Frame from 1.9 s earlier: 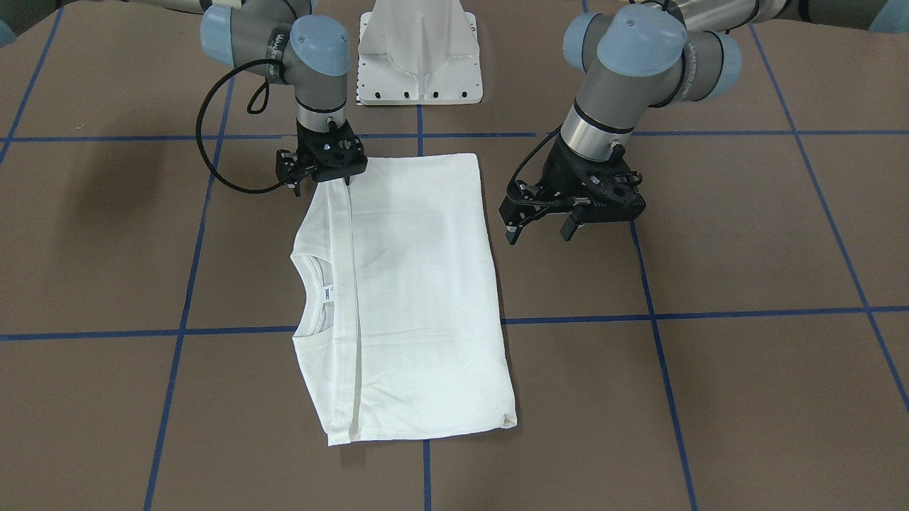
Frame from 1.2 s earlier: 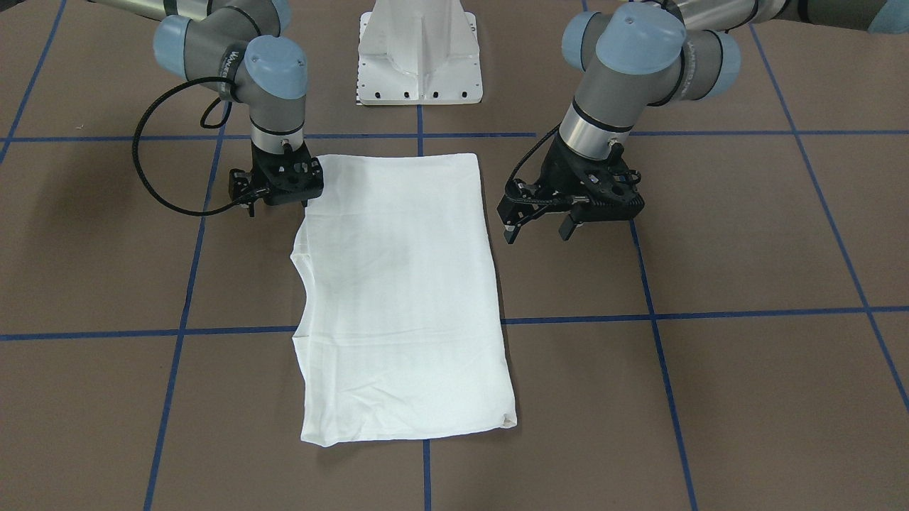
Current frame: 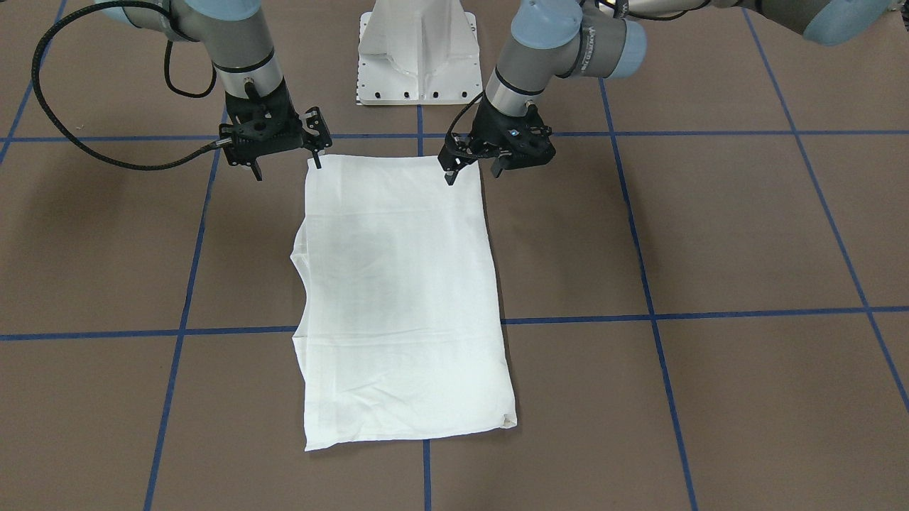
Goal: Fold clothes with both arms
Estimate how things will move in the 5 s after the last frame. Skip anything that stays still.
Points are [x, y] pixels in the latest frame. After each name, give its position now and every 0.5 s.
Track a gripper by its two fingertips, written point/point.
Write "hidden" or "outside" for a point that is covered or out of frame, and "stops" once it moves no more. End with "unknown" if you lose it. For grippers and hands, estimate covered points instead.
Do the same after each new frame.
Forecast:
robot's left gripper: [493, 177]/[450, 184] [483, 159]/[445, 167] [480, 154]/[445, 162] [477, 157]/[448, 164] [482, 166]/[454, 173] [481, 167]/[453, 174] [478, 165]/[452, 172] [477, 165]/[452, 171] [470, 167]/[458, 170] [463, 164]/[461, 165] [463, 156]/[461, 157]
robot's right gripper: [317, 167]/[263, 178] [316, 160]/[262, 170] [317, 161]/[263, 170] [317, 161]/[263, 171] [317, 162]/[263, 171] [316, 163]/[263, 172] [316, 163]/[262, 173] [315, 163]/[262, 173] [315, 164]/[262, 173] [321, 164]/[268, 170] [348, 155]/[300, 149]

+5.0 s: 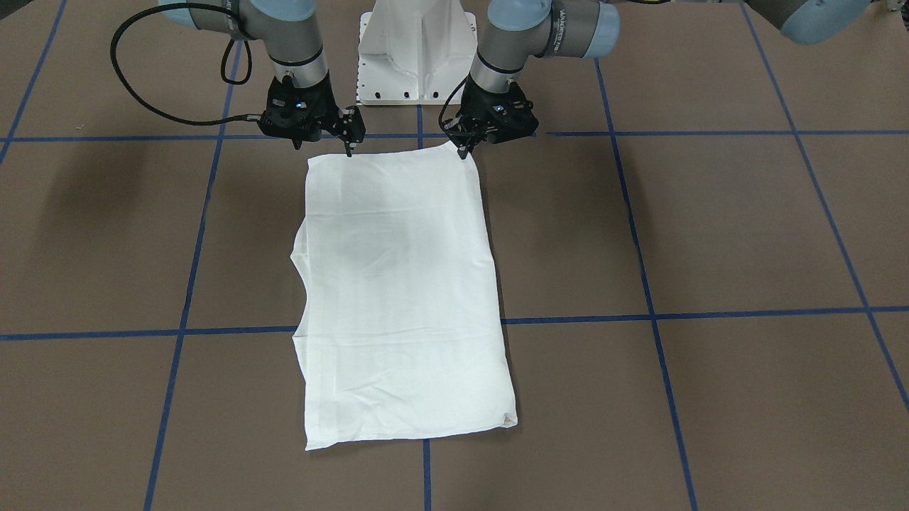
white T-shirt: [401, 299] [401, 299] [401, 299] [401, 299] [401, 299] [400, 299] [400, 298] [400, 294] [404, 282] [410, 261] [417, 215]
robot's left gripper: [463, 156]/[461, 157] [464, 158]/[462, 158] [461, 155]/[459, 155] [460, 154]/[459, 155] [460, 154]/[458, 154] [460, 154]/[458, 154] [460, 154]/[459, 155] [460, 154]/[459, 154] [459, 152]/[458, 152] [465, 112]/[463, 113] [474, 59]/[472, 60]
robot's right gripper: [349, 155]/[302, 148] [360, 166]/[320, 148] [366, 183]/[331, 163] [361, 177]/[326, 155] [355, 173]/[321, 152] [354, 176]/[319, 154] [349, 176]/[325, 161] [341, 171]/[339, 170] [346, 168]/[344, 167] [356, 131]/[355, 131] [371, 70]/[369, 70]

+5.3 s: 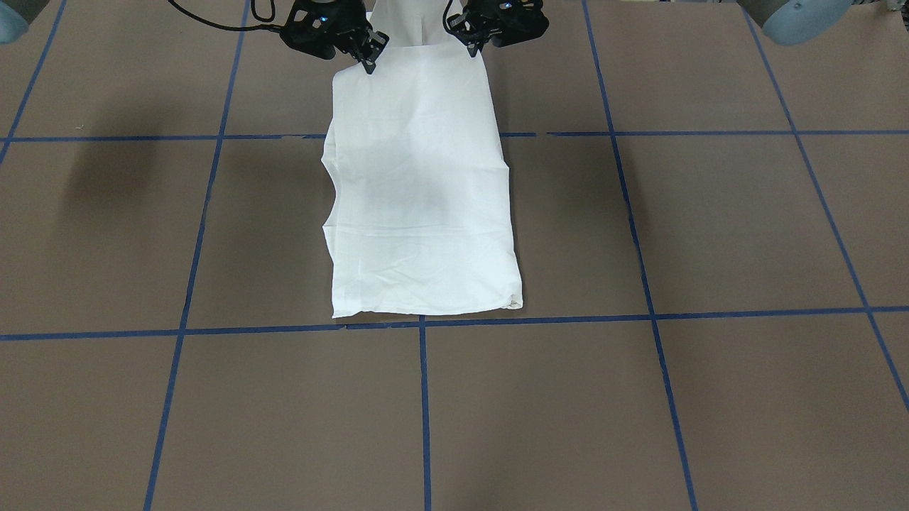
white T-shirt: [422, 187] [423, 204] [425, 220] [426, 235] [428, 246] [428, 251] [428, 256] [428, 259] stops
robot's left gripper: [473, 55]/[472, 55] [483, 80]/[481, 80] [505, 126]/[503, 127] [506, 175]/[504, 175] [509, 208]/[507, 208] [507, 228]/[505, 229] [507, 249]/[506, 250] [514, 259]/[513, 260] [514, 260]/[513, 261] [526, 257]/[506, 266] [566, 261]/[526, 283]
robot's right gripper: [371, 76]/[369, 75] [365, 114]/[363, 114] [358, 156]/[356, 156] [367, 190]/[366, 189] [366, 223]/[365, 223] [377, 257]/[375, 256] [372, 273]/[371, 272] [368, 275]/[366, 274] [372, 274]/[370, 274] [385, 280]/[356, 266] [413, 263]/[366, 247]

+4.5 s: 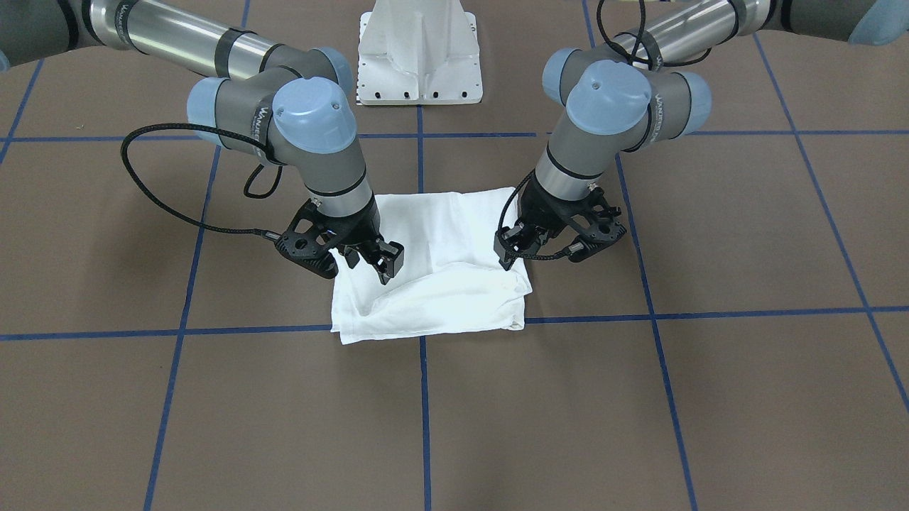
robot's left gripper: [525, 257]/[506, 266] [565, 261]/[525, 283] [620, 280]/[576, 299] [643, 287]/[598, 307] [645, 286]/[600, 307] [642, 284]/[597, 304] [684, 264]/[634, 274] [850, 269]/[788, 269] outside outside outside
robot's right gripper: [384, 280]/[356, 267] [412, 263]/[365, 247] [437, 240]/[386, 241] [452, 256]/[403, 263] [454, 297]/[405, 304] [446, 330]/[393, 338] [352, 345]/[290, 357] [131, 351]/[56, 373] outside outside outside

